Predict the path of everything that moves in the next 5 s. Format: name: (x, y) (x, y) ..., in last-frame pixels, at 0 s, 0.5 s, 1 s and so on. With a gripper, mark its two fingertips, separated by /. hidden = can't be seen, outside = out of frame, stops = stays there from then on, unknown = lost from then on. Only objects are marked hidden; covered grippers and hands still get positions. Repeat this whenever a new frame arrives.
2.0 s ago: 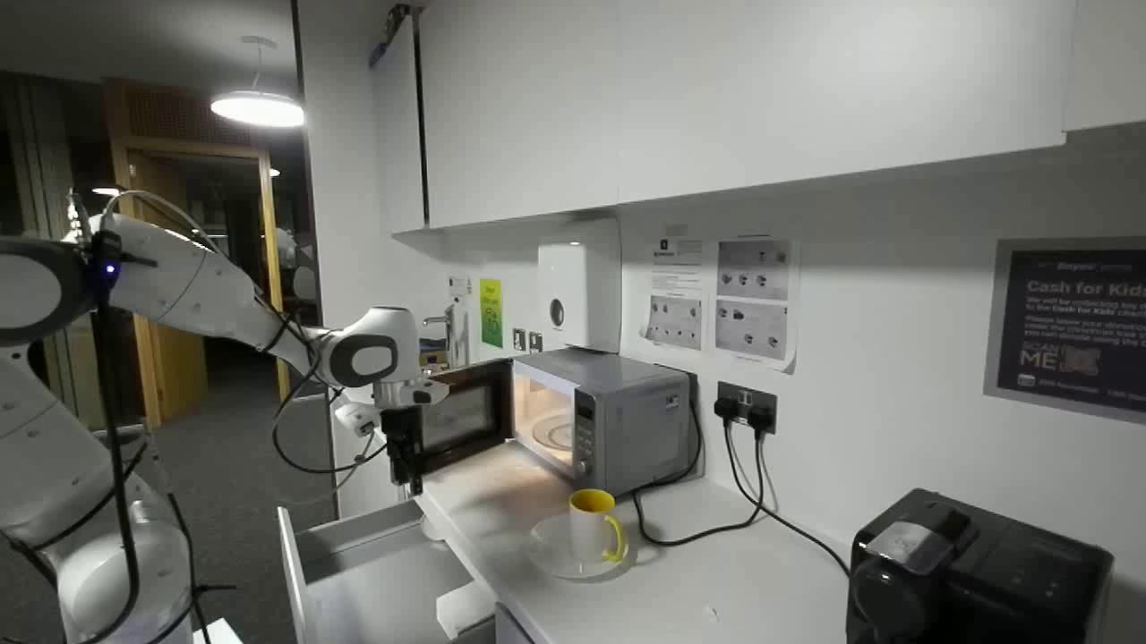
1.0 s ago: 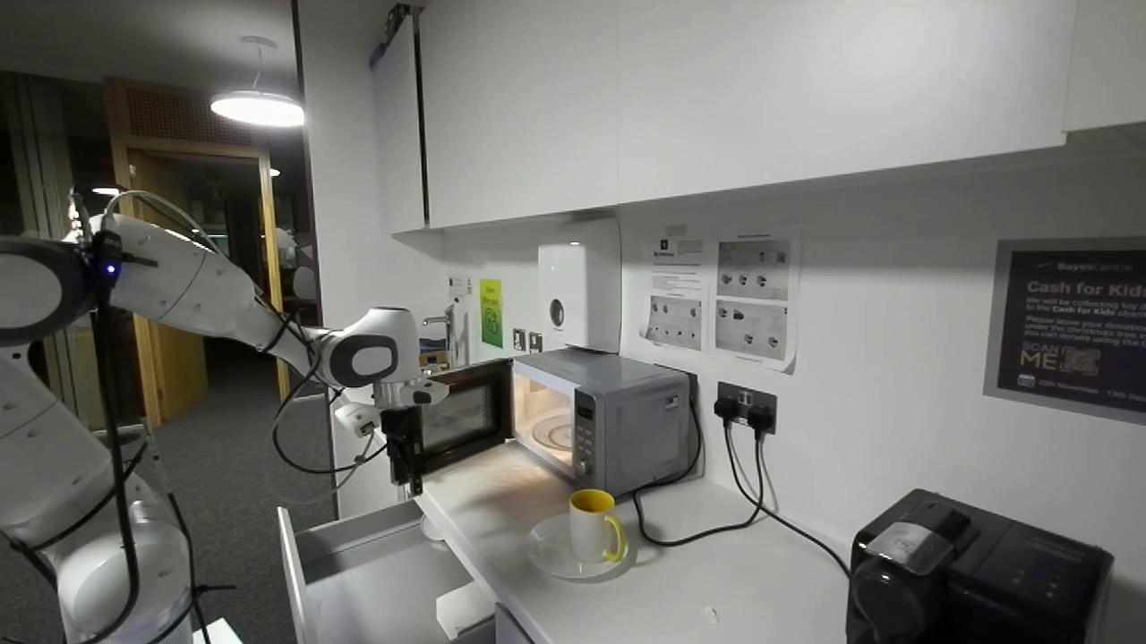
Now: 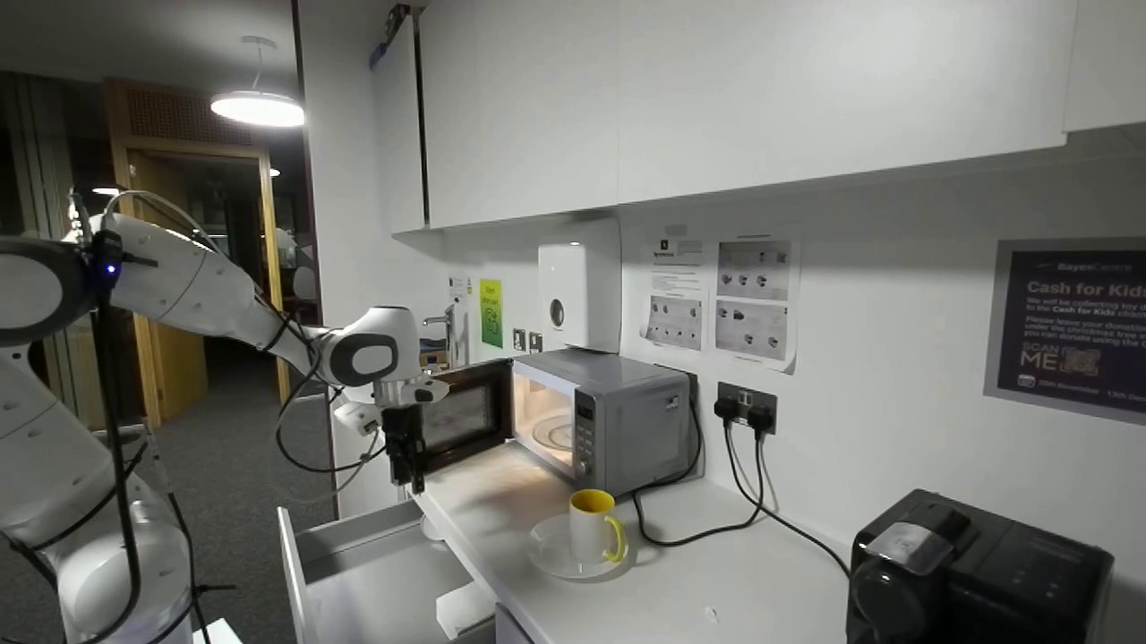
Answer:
gripper: (421, 492)/(402, 478) (467, 471)/(439, 460) (497, 462)/(461, 452) (504, 459)/(467, 450) (505, 459)/(467, 450) (516, 464)/(475, 454) (542, 471)/(501, 457) (570, 479)/(525, 467) (601, 463)/(553, 458) stops

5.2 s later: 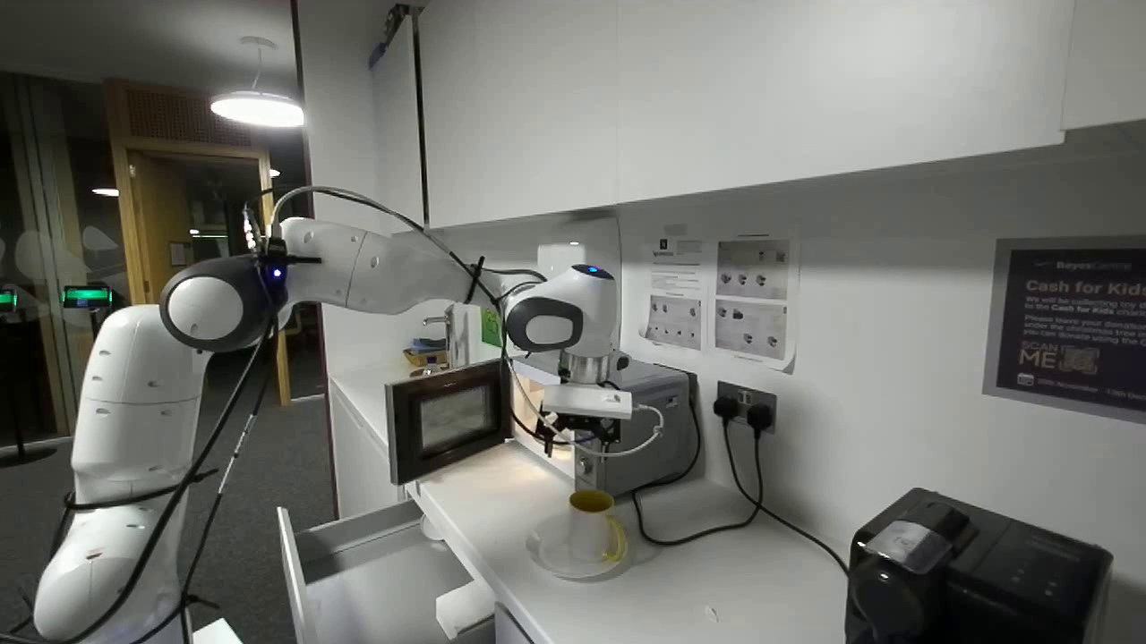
gripper: (601, 461)/(553, 457) (624, 464)/(576, 467) (648, 485)/(599, 491) (651, 485)/(602, 491) (651, 485)/(602, 491) (651, 485)/(602, 491) (648, 485)/(600, 491) (650, 487)/(601, 493) (653, 488)/(604, 495) (651, 494)/(601, 499) (652, 510)/(604, 515)

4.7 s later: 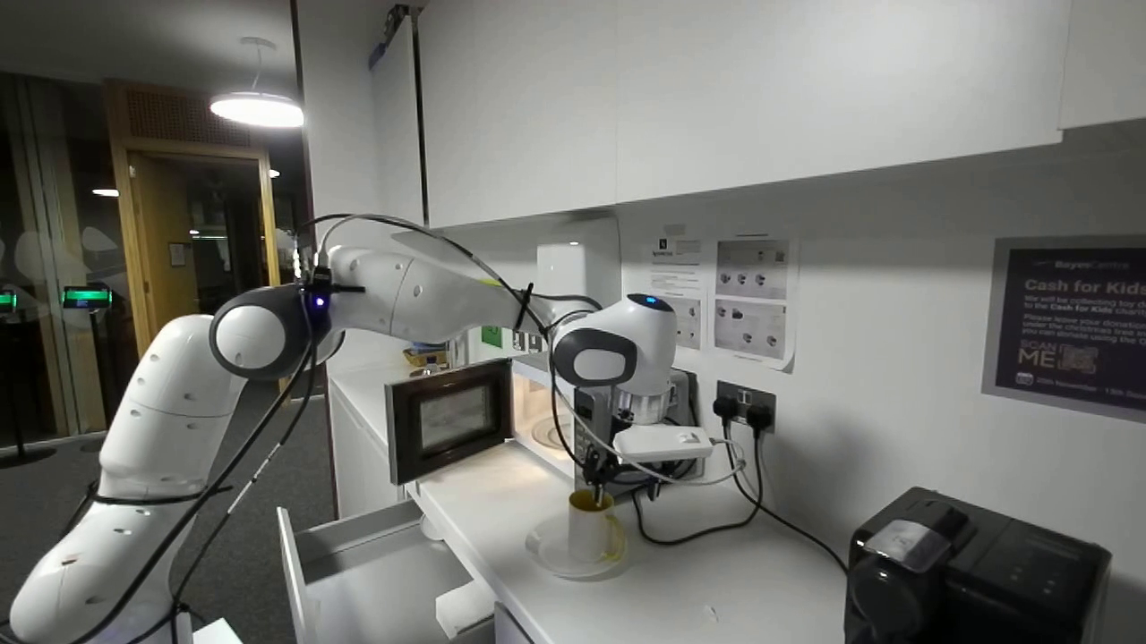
gripper: (651, 499)/(602, 505) (652, 513)/(604, 518) (642, 519)/(596, 522) (644, 511)/(602, 519) (643, 513)/(601, 520) (643, 513)/(601, 520) (643, 517)/(601, 525) (638, 513)/(597, 521) (640, 512)/(601, 521) (639, 512)/(603, 524) (627, 508)/(594, 520)

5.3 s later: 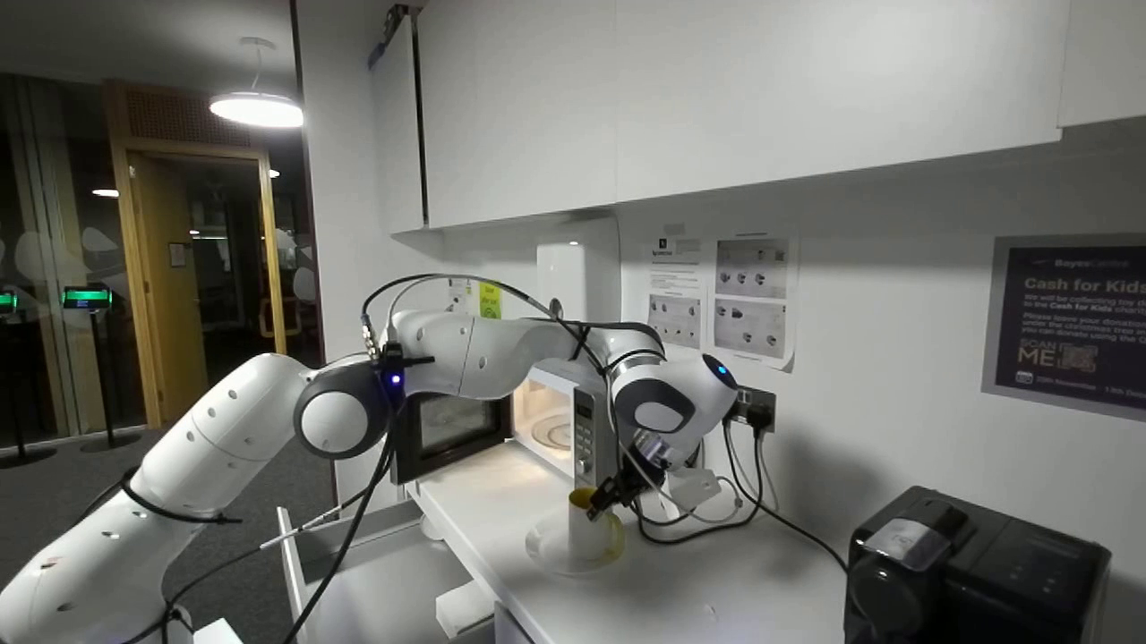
white and yellow mug: (595, 528) (595, 528) (594, 527) (591, 526) (593, 525) (596, 514) (594, 497) (585, 478) (579, 466) (569, 462) (552, 462)
gripper: (622, 507)/(591, 521) (622, 512)/(595, 530) (620, 519)/(600, 534) (613, 526)/(608, 531) (616, 526)/(611, 530) (617, 519)/(611, 522) (614, 497)/(609, 499) (605, 478)/(599, 481) (596, 463)/(589, 465) (588, 461)/(581, 462) (566, 463)/(558, 464)

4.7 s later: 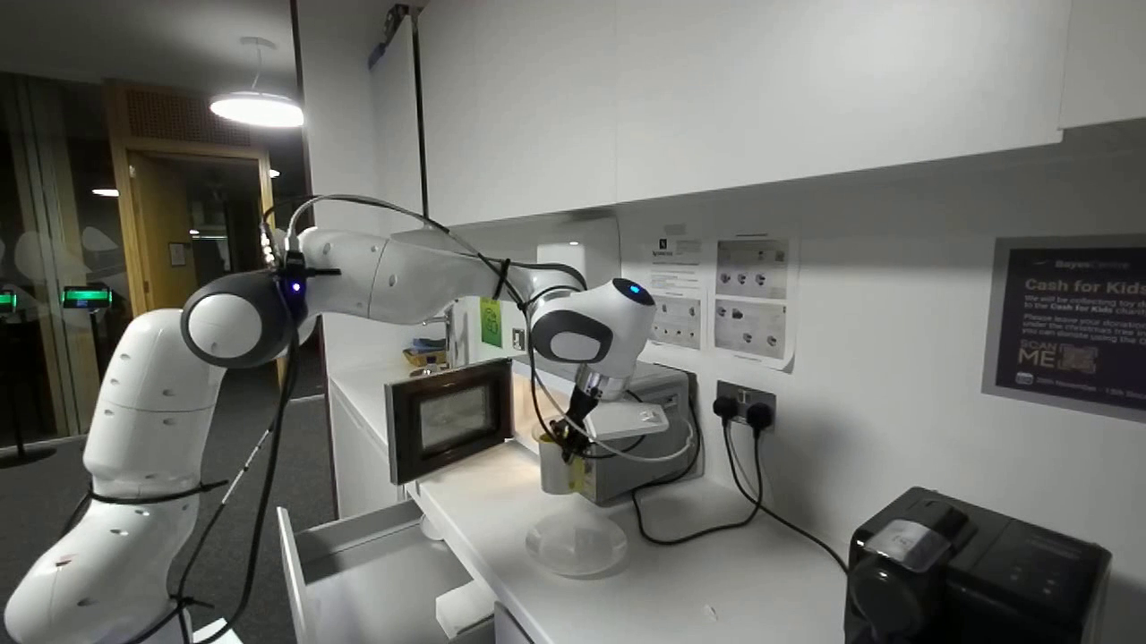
white and yellow mug: (562, 462) (544, 462) (535, 458) (530, 459) (525, 454) (521, 450) (518, 449) (515, 449) (519, 455) (524, 461) (521, 451)
gripper: (577, 462)/(569, 464) (557, 462)/(549, 463) (545, 459)/(536, 460) (534, 463)/(525, 463) (526, 458)/(518, 457) (520, 454)/(512, 454) (510, 452)/(502, 452) (510, 452)/(502, 452) (514, 462)/(506, 462) (518, 467)/(511, 466) (512, 456)/(506, 455)

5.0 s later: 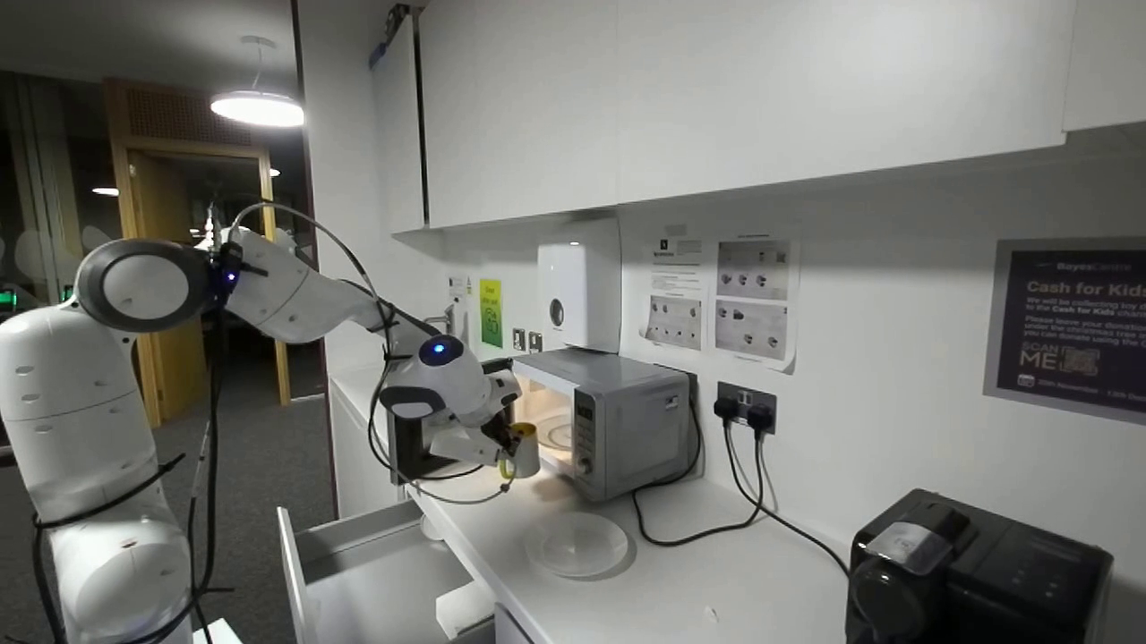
white and yellow mug: (521, 451) (516, 449) (518, 444) (526, 432) (535, 431) stops
gripper: (512, 456)/(506, 455) (507, 453)/(501, 452) (510, 447)/(504, 446) (519, 432)/(513, 431) (528, 433)/(522, 432) (534, 433)/(529, 432) (536, 430)/(530, 429) (536, 430)/(530, 429) (535, 439)/(529, 438) (534, 435)/(528, 433) (537, 426)/(531, 425)

